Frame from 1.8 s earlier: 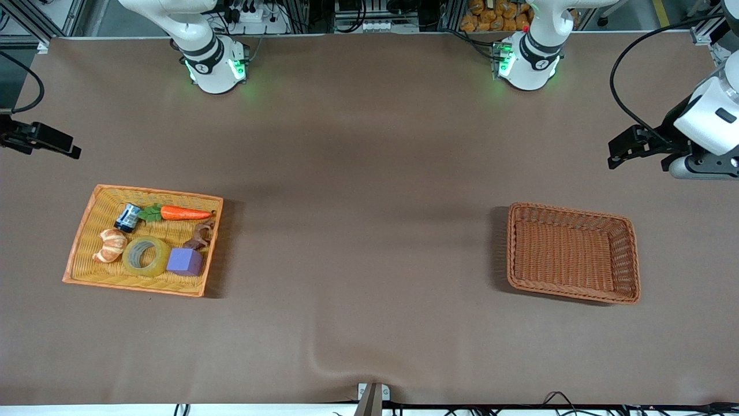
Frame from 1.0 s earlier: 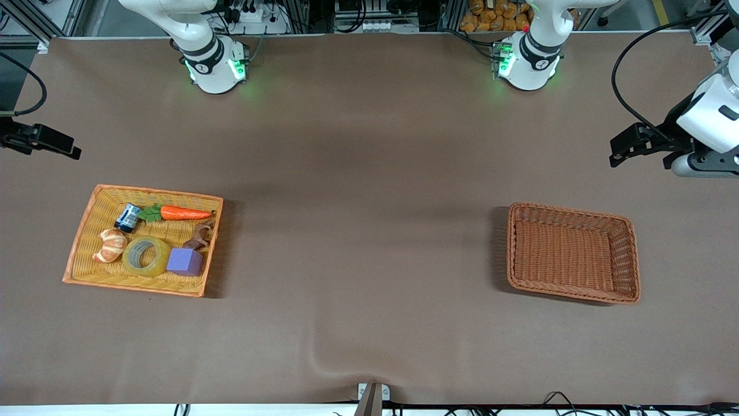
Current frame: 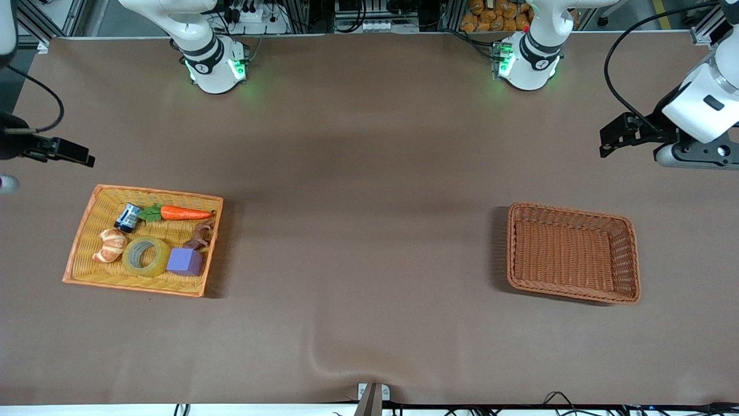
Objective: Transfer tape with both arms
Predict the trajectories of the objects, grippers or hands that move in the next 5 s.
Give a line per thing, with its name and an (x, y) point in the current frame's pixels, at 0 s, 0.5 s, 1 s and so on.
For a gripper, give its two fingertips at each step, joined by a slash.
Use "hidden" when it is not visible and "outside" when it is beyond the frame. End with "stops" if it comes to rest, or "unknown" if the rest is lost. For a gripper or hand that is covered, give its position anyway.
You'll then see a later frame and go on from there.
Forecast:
yellow tape roll: (146, 255) (146, 255) (146, 255) (146, 255) (146, 255) (146, 255) (146, 255) (146, 258) (188, 250) (231, 242) (303, 225)
robot's right gripper: (49, 158)/(91, 162) (65, 194)/(102, 200) (94, 230)/(129, 235) (108, 252)/(140, 257) (115, 265)/(147, 261) (117, 253)/(147, 251) (130, 253)/(142, 252) (126, 259)/(133, 259) (127, 263)/(135, 261) (201, 248)/(209, 247) (281, 221)/(289, 222)

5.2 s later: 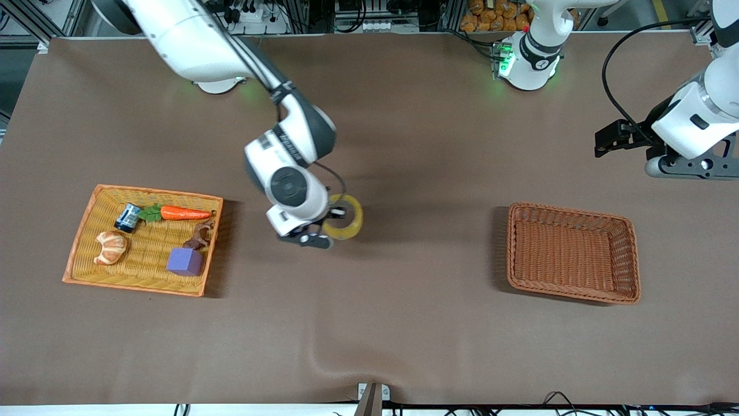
yellow tape roll: (341, 216) (371, 220) (371, 220) (371, 220) (371, 220) (371, 220) (371, 220) (384, 227) (467, 263) (563, 257) (559, 253)
robot's left gripper: (598, 153)/(645, 156) (601, 153)/(648, 155) (606, 155)/(654, 156) (482, 205)/(522, 201) (371, 218)/(403, 210) (364, 213)/(393, 206) (370, 212)/(395, 206) (385, 221)/(392, 219) (484, 258)/(491, 253) (576, 249)/(582, 245) (570, 247)/(576, 244)
robot's right gripper: (319, 213)/(327, 214) (349, 210)/(361, 214) (302, 226)/(332, 237) (160, 228)/(197, 232) (72, 191)/(116, 190) (42, 172)/(87, 173) (43, 171)/(88, 172) (50, 173)/(96, 173) stops

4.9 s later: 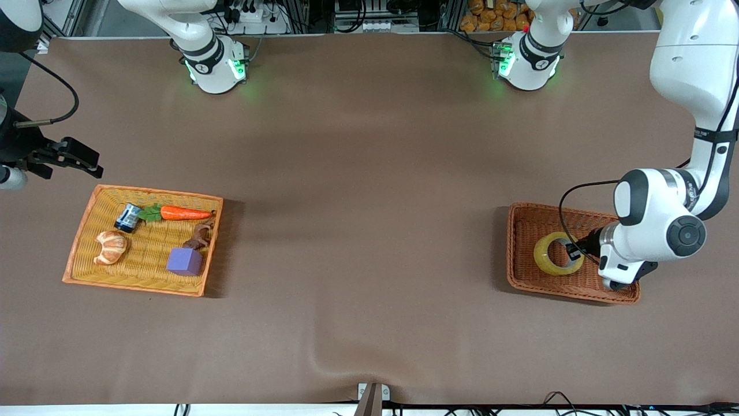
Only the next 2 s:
robot's left gripper: (570, 247)/(576, 244) (589, 267)/(613, 256) (605, 233)/(647, 219) (619, 195)/(667, 187) (630, 167)/(680, 162)

